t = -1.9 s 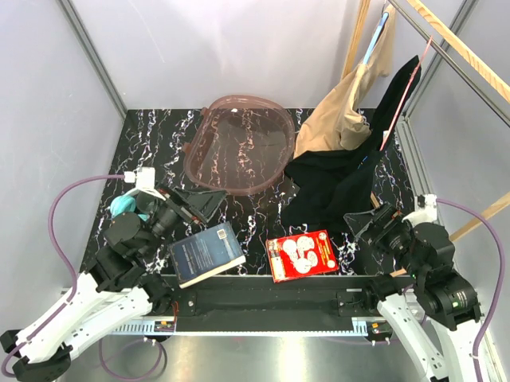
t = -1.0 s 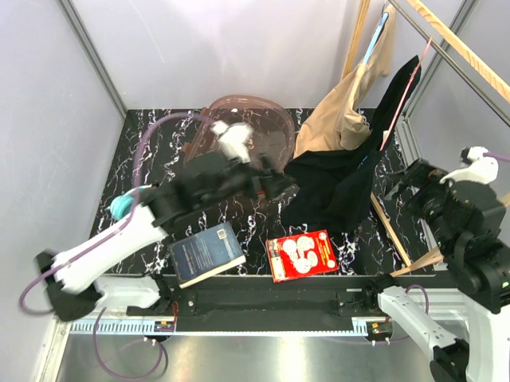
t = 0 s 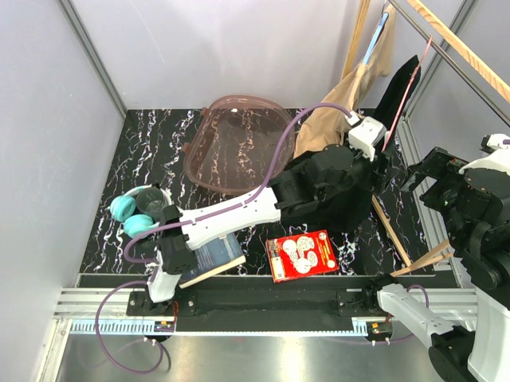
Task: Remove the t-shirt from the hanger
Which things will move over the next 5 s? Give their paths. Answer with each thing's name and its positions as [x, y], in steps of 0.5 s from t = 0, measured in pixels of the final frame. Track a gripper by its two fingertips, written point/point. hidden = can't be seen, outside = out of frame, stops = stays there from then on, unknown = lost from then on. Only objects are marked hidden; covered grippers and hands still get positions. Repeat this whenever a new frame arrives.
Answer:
black t-shirt: [351, 166] [353, 164] [356, 160] [370, 152] [401, 141] [403, 143] [404, 142] [382, 157] [335, 174] [328, 188] [330, 198]
pink wire hanger: [401, 102] [399, 99] [404, 94] [415, 90] [430, 81] [423, 86] [420, 85] [394, 109] [355, 121] [349, 143] [355, 154]
robot's left gripper: [375, 155]/[396, 168] [373, 146]/[381, 150] [379, 139]/[379, 139] [392, 137]/[392, 137] [399, 122]/[399, 122] [387, 142]/[387, 142] [382, 130]/[382, 130] [354, 151]/[354, 151] [312, 161]/[312, 161] [298, 183]/[298, 183] [305, 192]/[305, 192]
robot's right gripper: [410, 166]/[448, 182] [421, 169]/[460, 185] [423, 172]/[463, 186] [429, 172]/[468, 186] [431, 173]/[470, 187] [425, 175]/[464, 188] [417, 177]/[455, 189] [391, 185]/[428, 188] [363, 165]/[396, 161] [343, 125]/[372, 123] [344, 128]/[354, 127]

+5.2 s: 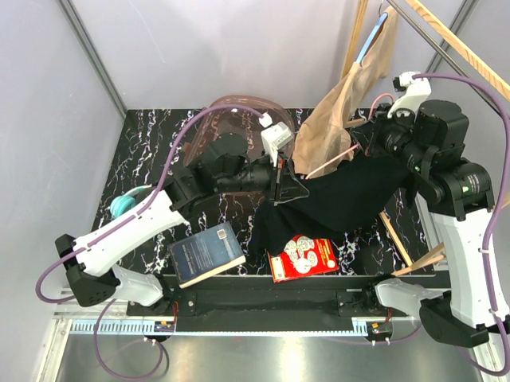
black t-shirt: [331, 201] [331, 199] [335, 198] [337, 201] [325, 203] [307, 212] [314, 195] [338, 160] [344, 179] [335, 201] [341, 207]
pink wire hanger: [359, 155] [368, 159] [371, 160] [372, 163] [355, 163] [333, 159] [345, 174] [402, 221] [401, 214] [394, 204] [386, 200]
robot's left gripper: [309, 192]/[309, 192] [298, 176]/[312, 188] [282, 193]/[294, 204] [264, 192]/[264, 192] [243, 183]/[243, 183] [256, 186]/[256, 186] [312, 106]/[312, 106] [385, 95]/[385, 95] [387, 120]/[387, 120] [330, 182]/[330, 182] [302, 194]/[327, 203]
robot's right gripper: [354, 130]/[355, 130] [371, 128]/[371, 128] [374, 128]/[374, 128] [388, 131]/[388, 131] [393, 133]/[393, 133] [350, 128]/[350, 128] [371, 128]/[371, 128] [454, 155]/[454, 155] [453, 161]/[453, 161] [424, 160]/[424, 160] [421, 160]/[421, 160]

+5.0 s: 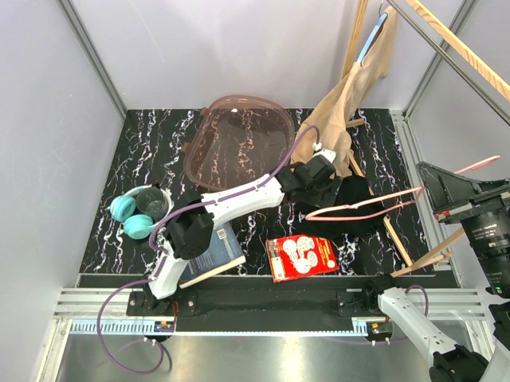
black t-shirt: [341, 207] [341, 207] [341, 206] [341, 205] [331, 160] [286, 123] [246, 125] [243, 157] stops
pink wire hanger: [386, 200] [385, 199] [380, 199] [371, 199] [367, 186] [370, 177] [366, 169] [363, 170] [352, 180] [347, 205] [349, 212]
tan t-shirt: [339, 108] [339, 108] [339, 108] [339, 108] [351, 94] [350, 96] [347, 103] [343, 107] stops
robot's left gripper: [304, 193]/[329, 202] [307, 199]/[332, 205] [320, 212]/[334, 214] [333, 203]/[333, 203] [340, 151]/[340, 151] [272, 112]/[272, 112] [247, 113]/[247, 113] [235, 132]/[253, 126] [210, 146]/[228, 148] [241, 187]/[245, 207] [296, 210]/[313, 233]
robot's right gripper: [422, 160]/[422, 160] [421, 160]/[421, 160] [417, 162]/[417, 162] [407, 164]/[407, 164] [402, 154]/[402, 154] [410, 143]/[410, 143] [403, 134]/[403, 134] [398, 135]/[398, 135] [373, 145]/[373, 145] [352, 168]/[352, 168] [350, 176]/[350, 176]

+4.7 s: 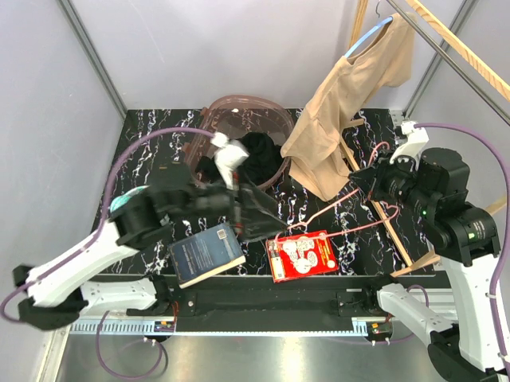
pink wire hanger: [349, 211] [349, 212] [348, 207] [344, 191] [344, 163] [367, 152] [405, 146] [440, 145] [450, 142] [442, 151] [440, 150]
robot's left gripper: [278, 206]/[289, 226] [293, 212]/[309, 231] [308, 224]/[308, 224] [305, 213]/[305, 213] [303, 195]/[303, 195] [316, 189]/[316, 189] [360, 178]/[360, 178] [387, 177]/[387, 177] [397, 174]/[397, 174] [391, 183]/[391, 183] [389, 182]/[389, 182]
robot's right gripper: [352, 174]/[352, 174] [352, 177]/[352, 177] [356, 177]/[356, 177] [348, 177]/[377, 177] [353, 176]/[368, 180] [353, 184]/[362, 190] [400, 207]/[401, 207] [416, 209]/[416, 209] [422, 210]/[422, 210] stops

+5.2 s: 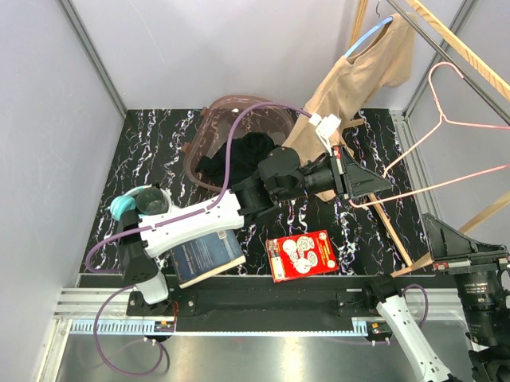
pink wire hanger: [441, 148] [450, 145] [459, 152] [470, 169] [474, 183] [455, 163] [472, 174] [466, 184] [462, 171] [474, 165] [466, 169]
robot's left gripper: [389, 182]/[389, 182] [398, 179]/[398, 179] [406, 181]/[406, 181] [413, 197]/[413, 197] [410, 211]/[410, 211] [368, 204]/[382, 218] [298, 202]/[313, 215] [258, 212]/[272, 222] [238, 217]/[251, 229] stops
robot's right gripper: [427, 211]/[427, 211] [428, 211]/[428, 211] [428, 213]/[429, 213] [433, 215]/[434, 215] [445, 220]/[445, 220] [450, 219]/[452, 218] [382, 175]/[390, 173] [341, 113]/[355, 114] [307, 75]/[331, 81] [322, 53]/[351, 59] [337, 52]/[358, 58]

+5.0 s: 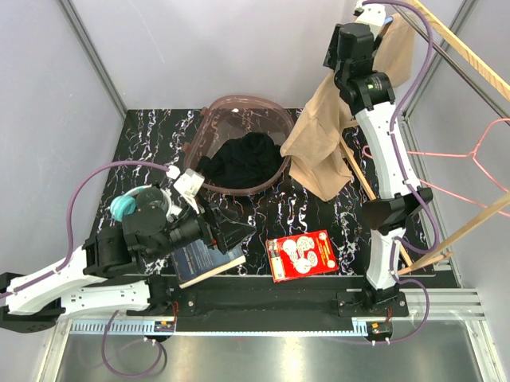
pink wire hanger: [466, 169] [463, 171] [461, 173] [459, 165] [465, 172] [468, 167] [469, 167] [467, 168] [463, 172] [459, 176] [465, 179]
tan t-shirt: [343, 107] [344, 107] [343, 112] [343, 113] [343, 113] [333, 132] [326, 161] [328, 173] [328, 176] [330, 175] [322, 171]
light blue hanger: [375, 32] [373, 25] [372, 25] [372, 24] [373, 20] [366, 42] [352, 80] [350, 101] [357, 103] [375, 98] [340, 110]
robot's left gripper: [238, 215]/[255, 227] [237, 214]/[254, 226] [238, 215]/[255, 227] [242, 216]/[260, 227] [241, 216]/[258, 227] [244, 207]/[264, 219] [280, 168]/[305, 181] [315, 152]/[338, 168] [332, 147]/[352, 161] [340, 157]/[341, 157] [312, 153]/[313, 153]
robot's right gripper: [337, 52]/[358, 58] [338, 54]/[346, 57] [351, 60]/[354, 61] [357, 56]/[360, 56] [360, 51]/[363, 51] [352, 69]/[355, 69] [338, 111]/[341, 112] [342, 122]/[345, 123] [344, 129]/[346, 130] [345, 125]/[348, 127] [331, 122]/[355, 127]

